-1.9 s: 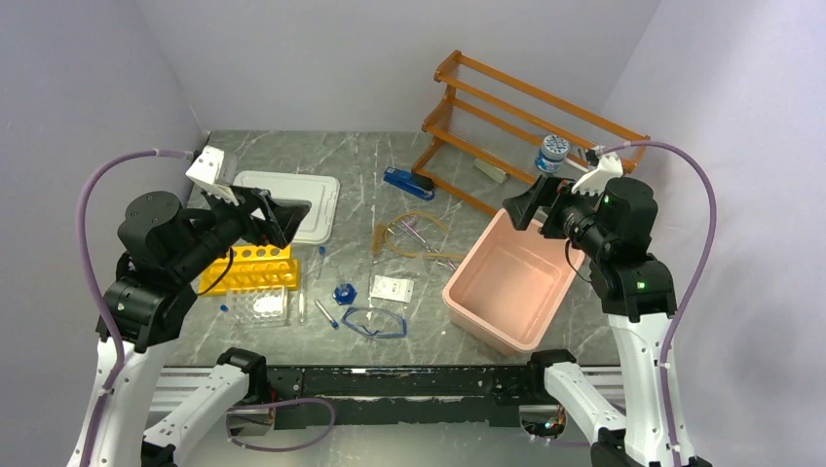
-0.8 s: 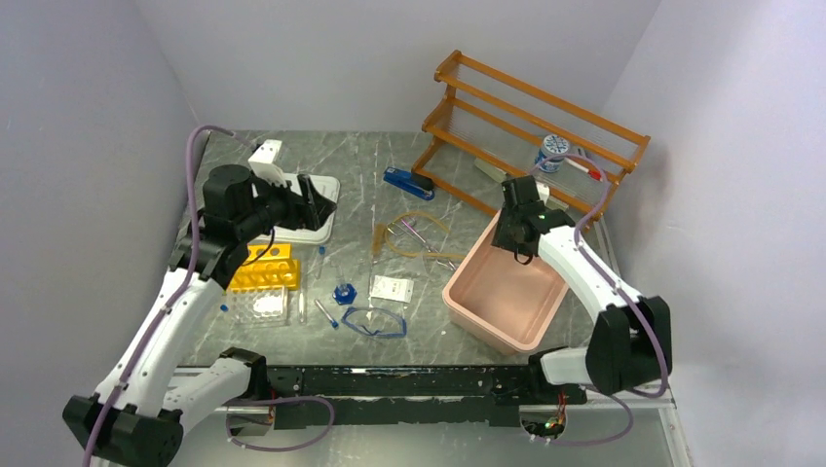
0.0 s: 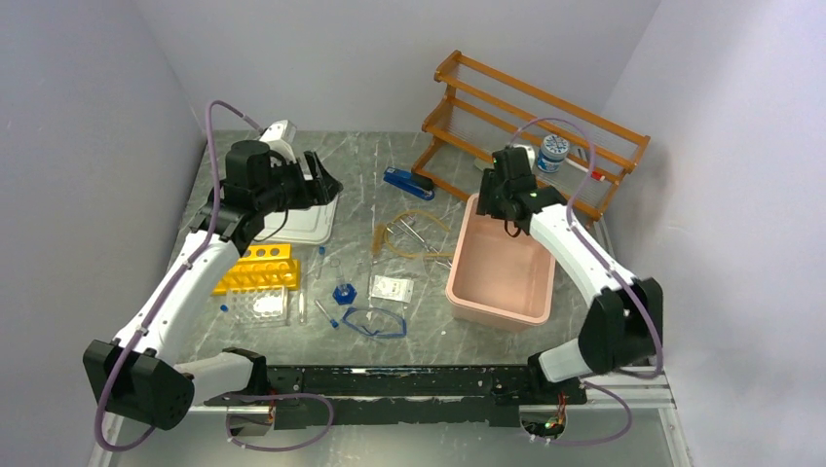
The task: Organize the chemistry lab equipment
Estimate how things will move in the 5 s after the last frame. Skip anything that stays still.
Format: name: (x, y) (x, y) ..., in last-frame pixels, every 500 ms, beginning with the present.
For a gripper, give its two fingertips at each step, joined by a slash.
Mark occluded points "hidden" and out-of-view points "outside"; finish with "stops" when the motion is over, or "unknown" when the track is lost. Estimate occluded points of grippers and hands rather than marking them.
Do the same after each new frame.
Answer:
graduated cylinder with blue base: (342, 286) (342, 286) (342, 286) (345, 277) (363, 234) (386, 216) (392, 214) (396, 203) (456, 189) (494, 254) (486, 264)
robot's left gripper: (313, 188)/(340, 185) (302, 220)/(332, 224) (328, 274)/(351, 280) (341, 264)/(349, 267) (354, 214)/(361, 216) (382, 193)/(388, 196) (380, 191)/(386, 193) (353, 144)/(383, 151) (335, 130)/(369, 136) (337, 142)/(370, 145) (334, 149)/(364, 148)
robot's right gripper: (483, 207)/(508, 211) (443, 192)/(467, 192) (399, 208)/(421, 205) (401, 207)/(423, 204) (388, 213)/(410, 201) (383, 222)/(394, 205) (376, 219)/(382, 209) (383, 206)/(386, 202) (449, 188)/(455, 188) (490, 254)/(496, 257) (475, 269)/(481, 271)

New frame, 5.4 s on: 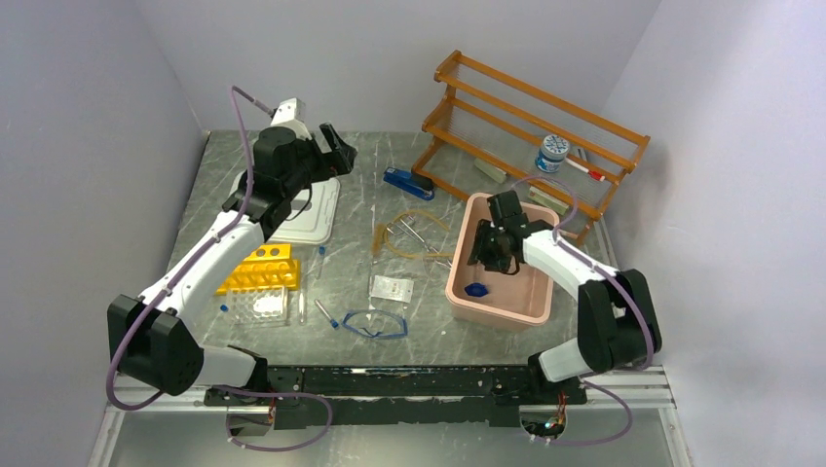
small clear glass cylinder: (414, 232) (414, 232) (414, 232) (414, 232) (414, 232) (414, 232) (414, 211) (418, 204) (424, 210) (472, 212) (482, 247)
robot's left gripper: (321, 157)/(354, 150) (335, 185)/(364, 183) (362, 246)/(375, 252) (389, 247)/(395, 253) (388, 257)/(394, 264) (389, 260)/(389, 261) (398, 216)/(398, 216) (425, 203)/(426, 203) (430, 206)/(431, 206) (397, 172)/(418, 184) (374, 176)/(398, 186)
robot's right gripper: (470, 262)/(485, 267) (479, 226)/(496, 231) (468, 213)/(482, 218) (469, 217)/(481, 222) (471, 218)/(483, 223) (470, 215)/(482, 221) (452, 198)/(465, 204) (429, 180)/(441, 188) (425, 186)/(426, 187) (462, 171)/(463, 172) (491, 232)/(491, 232)

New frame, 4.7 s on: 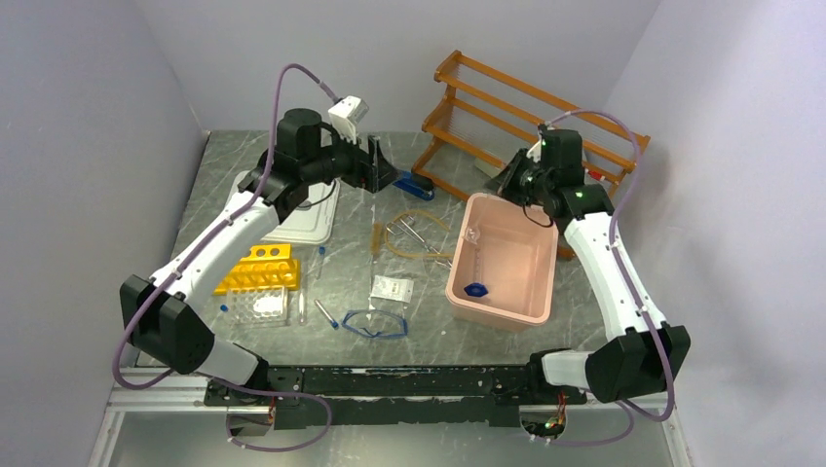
small clear glass cylinder: (488, 213) (479, 264) (470, 267) stops
test tube brush with tan bristles: (376, 258) (376, 258) (376, 258) (376, 258) (376, 258) (376, 258) (376, 258) (376, 248) (379, 202) (395, 182) (411, 176)
robot's left gripper: (378, 164)/(402, 175) (376, 180)/(399, 189) (380, 185)/(403, 193) (378, 185)/(401, 193) (366, 204)/(389, 208) (345, 220)/(363, 219) (364, 263)/(374, 263) (379, 259)/(380, 259) (381, 212)/(382, 212) (396, 188)/(396, 188) (393, 186)/(408, 185)
robot's right gripper: (487, 187)/(488, 187) (482, 243)/(483, 244) (466, 246)/(468, 247) (472, 239)/(478, 242) (440, 203)/(454, 205) (394, 247)/(408, 244) (393, 236)/(404, 236) (403, 228)/(414, 229) (389, 230)/(408, 230) (390, 208)/(401, 209) (399, 201)/(399, 201)

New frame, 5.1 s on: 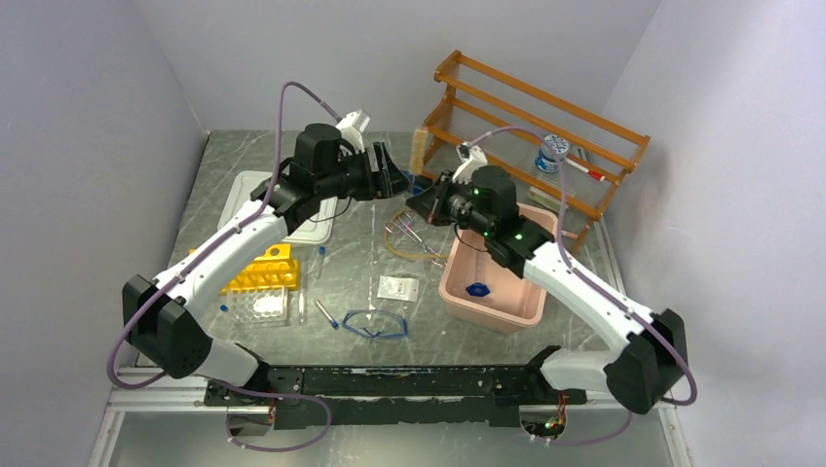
test tube brush with tan bristles: (416, 174) (471, 223) (465, 254) stops
metal crucible tongs: (417, 240) (417, 240) (416, 240) (414, 239) (414, 239) (414, 240) (413, 243) (411, 240) (410, 218) (416, 190) (456, 171)
amber rubber tubing: (414, 233) (414, 233) (414, 233) (412, 232) (412, 232) (411, 233) (411, 233) (409, 235) (404, 242) stops
robot's left gripper: (389, 186)/(412, 185) (381, 191)/(403, 193) (380, 196)/(401, 198) (371, 197)/(394, 198) (352, 215)/(375, 211) (343, 218)/(366, 213) (341, 217)/(364, 212) (340, 215)/(363, 210) (338, 220)/(360, 215) (342, 222)/(364, 217) (346, 218)/(368, 215)
robot's right gripper: (409, 201)/(409, 201) (465, 253)/(465, 253) (460, 268)/(464, 270) (458, 226)/(468, 229) (417, 210)/(428, 210) (401, 233)/(417, 227) (409, 247)/(422, 240) (414, 246)/(414, 245) (408, 214)/(409, 213) (407, 186)/(408, 185) (463, 162)/(465, 162)

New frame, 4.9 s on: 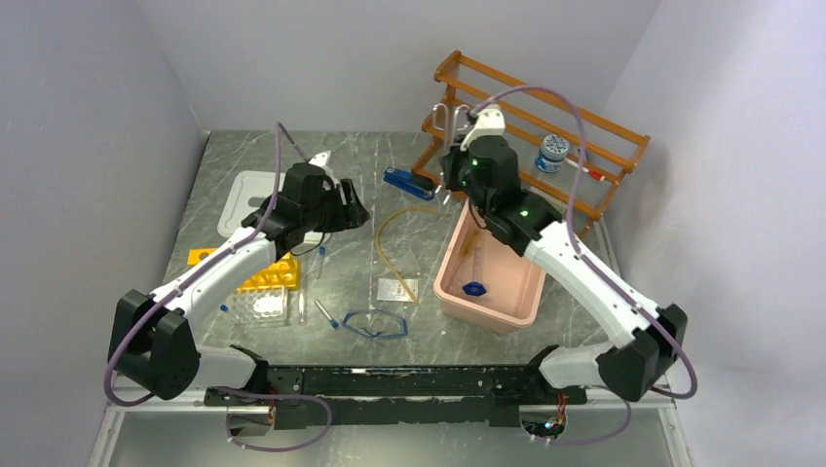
metal crucible tongs: (448, 156) (486, 228) (476, 255) (471, 262) stops
amber rubber tubing: (401, 246) (401, 246) (401, 246) (401, 246) (401, 246) (401, 246) (401, 246) (401, 246) (398, 243) (411, 230) (458, 207)
robot's left gripper: (345, 218)/(368, 215) (347, 226)/(369, 223) (351, 229)/(372, 227) (352, 225)/(373, 222) (351, 224)/(373, 221) (338, 220)/(366, 215) (312, 218)/(345, 211) (307, 231)/(339, 221) (297, 232)/(329, 221) (306, 233)/(337, 223) (335, 228)/(363, 222)
robot's right gripper: (447, 159)/(449, 159) (491, 222)/(493, 223) (474, 252)/(475, 253) (467, 258)/(471, 260) (469, 238)/(478, 242) (428, 192)/(443, 192) (374, 236)/(390, 232) (375, 237)/(383, 236) (377, 234)/(377, 234) (366, 176)/(366, 176) (444, 130)/(444, 130)

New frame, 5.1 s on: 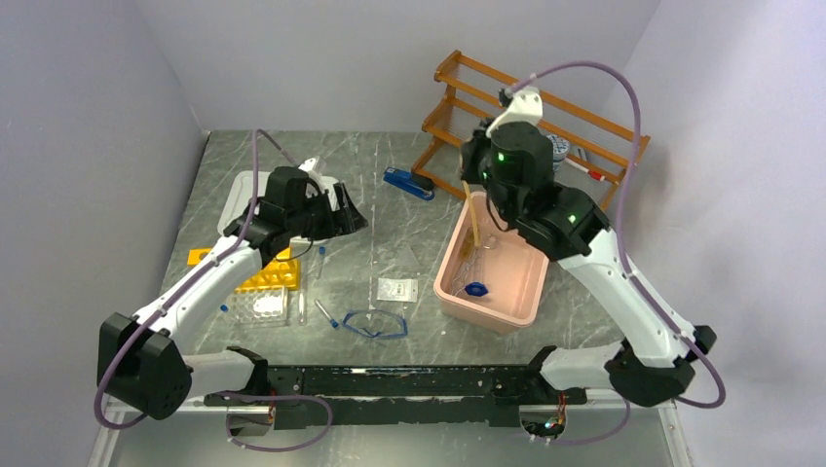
amber rubber tubing: (471, 201) (475, 259) (475, 262) (478, 262) stops
clear plastic funnel: (404, 258) (404, 258) (404, 258) (404, 258) (404, 258) (404, 258) (404, 258) (439, 235) (486, 205) (487, 237) (481, 251)
robot's left gripper: (339, 228)/(365, 222) (342, 227)/(367, 222) (343, 229)/(368, 224) (342, 230)/(368, 225) (379, 254)/(399, 262) (389, 259)/(397, 270) (397, 265)/(397, 266) (411, 216)/(411, 217) (480, 217)/(481, 218) (477, 254)/(478, 254) (468, 270)/(470, 270)
robot's right gripper: (464, 144)/(464, 144) (477, 233)/(477, 233) (475, 249)/(475, 249) (463, 216)/(477, 219) (448, 208)/(462, 210) (463, 209)/(477, 213) (467, 206)/(480, 211) (488, 189)/(500, 195) (526, 194)/(539, 202) (537, 211)/(549, 220) (531, 211)/(543, 220)

